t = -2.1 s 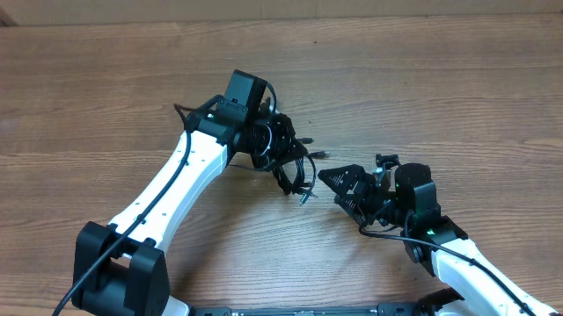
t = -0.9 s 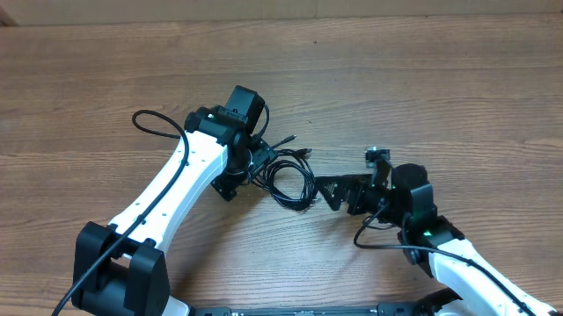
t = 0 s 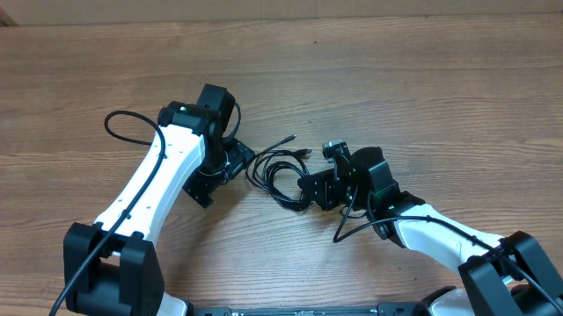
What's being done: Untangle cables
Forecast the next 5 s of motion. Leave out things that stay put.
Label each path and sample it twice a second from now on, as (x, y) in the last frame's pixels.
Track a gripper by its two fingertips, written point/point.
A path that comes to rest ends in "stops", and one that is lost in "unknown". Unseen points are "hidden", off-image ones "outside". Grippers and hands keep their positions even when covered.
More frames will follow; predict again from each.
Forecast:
tangled black cables: (281, 177) (283, 179) (284, 180) (283, 180) (281, 174) (283, 163) (285, 164) (287, 164) (287, 165) (290, 165) (294, 162)
robot's left gripper: (213, 201)/(243, 169) (236, 199)/(262, 176) (243, 193)/(266, 175) (239, 196)/(272, 168) (218, 186)/(246, 152) (240, 210)/(265, 171) (270, 200)/(284, 158) (275, 184)/(279, 175) (273, 177)/(273, 167) (271, 165)/(270, 150) (273, 161)/(269, 134)
robot's right gripper: (301, 181)/(305, 179) (298, 174)/(298, 174) (295, 176)/(295, 176) (293, 173)/(293, 173) (301, 159)/(301, 159) (308, 152)/(308, 152) (308, 151)/(308, 152) (308, 156)/(308, 156) (307, 167)/(307, 167) (307, 172)/(307, 172) (311, 180)/(312, 180)

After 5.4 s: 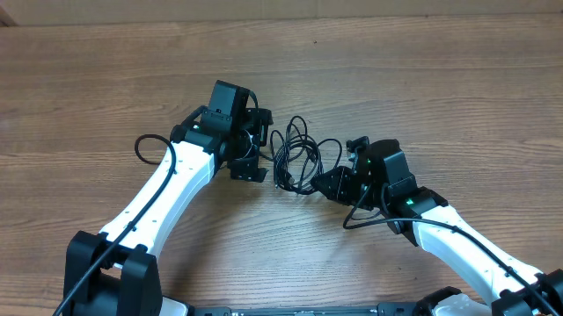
tangled black cables: (297, 161) (300, 165) (300, 166) (300, 168) (300, 171) (294, 159) (288, 149) (292, 161) (297, 159) (298, 163) (300, 167)
robot's left gripper: (265, 168)/(271, 125) (254, 176)/(288, 154) (262, 184)/(286, 164) (266, 173)/(282, 161) (272, 162)/(280, 156) (274, 156)/(274, 156) (255, 130)/(255, 130) (270, 140)/(270, 140) (272, 141)/(272, 141) (275, 142)/(275, 142) (280, 145)/(280, 144)
robot's right gripper: (314, 183)/(314, 183) (321, 182)/(321, 182) (321, 182)/(321, 182) (319, 185)/(319, 185) (320, 187)/(320, 187) (326, 185)/(326, 185) (332, 189)/(332, 189) (298, 185)/(313, 189) (308, 181)/(318, 194) (316, 188)/(316, 188) (297, 199)/(297, 199)

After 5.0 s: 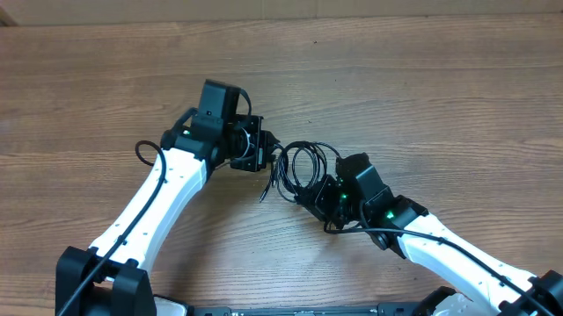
tangled black cables: (299, 167) (316, 155) (303, 150) (291, 160) (290, 168) (286, 172) (285, 173) (285, 173) (282, 170) (288, 173) (299, 177)
robot's left gripper: (279, 144)/(279, 144) (302, 141)/(302, 141) (275, 171)/(276, 170) (266, 162)/(266, 162) (260, 162)/(262, 159) (265, 162)/(266, 159) (244, 190)/(262, 170) (244, 193)/(256, 160) (249, 172)/(249, 172) (272, 144)/(272, 144) (287, 157)/(287, 157)
robot's right gripper: (297, 199)/(297, 199) (315, 183)/(315, 183) (321, 155)/(321, 155) (297, 165)/(297, 165) (301, 193)/(302, 193) (297, 186)/(320, 193) (297, 183)/(325, 192) (298, 185)/(327, 196) (297, 187)/(327, 196) (290, 193)/(320, 183) (298, 180)/(321, 167)

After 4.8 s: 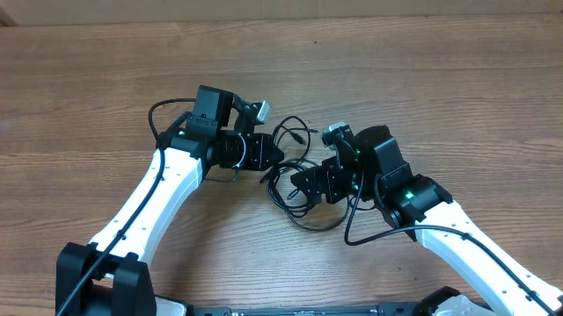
tangled black cables: (296, 177) (304, 176) (312, 166) (328, 141) (317, 146) (324, 149) (330, 153) (333, 158) (327, 162) stops
robot's left gripper: (282, 156)/(282, 156) (295, 155)/(295, 155) (299, 158)/(299, 158) (302, 107)/(302, 107) (284, 116)/(284, 116) (283, 117)/(285, 116) (293, 121)/(293, 121) (314, 133)/(314, 132) (302, 141)/(316, 128) (257, 147)/(283, 120) (269, 181)/(289, 142)
robot's right gripper: (295, 178)/(322, 164) (302, 179)/(315, 172) (325, 147)/(325, 147) (366, 152)/(366, 152) (334, 131)/(334, 131) (328, 139)/(328, 139) (334, 129)/(334, 129) (339, 121)/(339, 121) (323, 126)/(323, 126) (327, 126)/(327, 126) (329, 125)/(329, 125)

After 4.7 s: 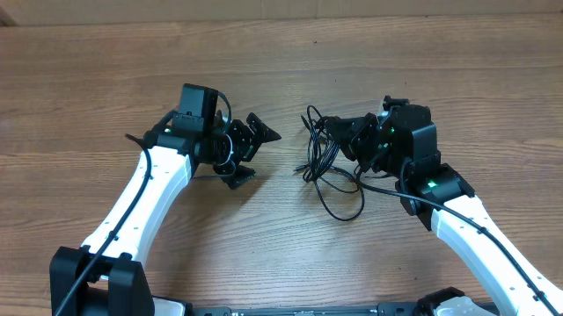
tangled black cables: (325, 162) (325, 162) (327, 162) (329, 162) (329, 162) (330, 162) (323, 158) (305, 152) (300, 148) (303, 149) (312, 152)
robot's left gripper: (257, 172)/(279, 137) (278, 185)/(297, 146) (296, 194)/(307, 164) (309, 188)/(317, 168) (291, 185)/(305, 159) (307, 194)/(320, 176) (320, 175)/(320, 175) (283, 160)/(283, 159) (275, 155)/(275, 154) (280, 155)/(280, 155) (296, 168)/(296, 168)
robot's right gripper: (329, 125)/(329, 125) (329, 125)/(329, 125) (328, 125)/(328, 125) (328, 125)/(328, 125) (330, 123)/(330, 123) (330, 123)/(330, 124) (330, 123)/(331, 125) (338, 121)/(350, 133) (344, 154)/(354, 169) (306, 144)/(317, 156) (304, 127)/(314, 138)

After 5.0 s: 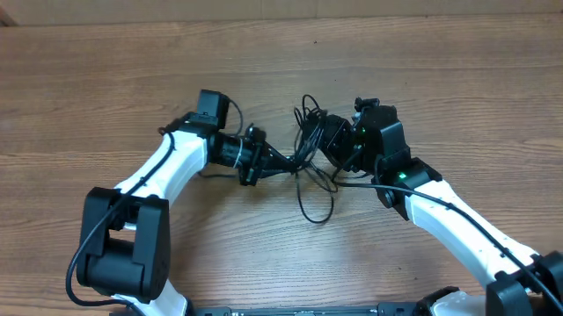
tangled black cables: (311, 152) (322, 158) (332, 169) (343, 180) (346, 189) (337, 194) (331, 188) (330, 186) stops
robot's left gripper: (294, 167)/(294, 166) (301, 169)/(301, 168) (265, 162)/(275, 131) (284, 167)/(305, 152) (274, 172)/(301, 160) (264, 171)/(295, 161) (254, 170)/(286, 165) (254, 161)/(288, 159) (268, 163)/(306, 163) (276, 136)/(312, 145) (291, 143)/(306, 151)
robot's right gripper: (304, 126)/(315, 137) (307, 139)/(308, 140) (338, 179)/(339, 179) (362, 180)/(365, 182) (344, 182)/(379, 191) (342, 211)/(384, 210) (340, 189)/(382, 194) (358, 178)/(400, 191) (363, 173)/(405, 187) stops

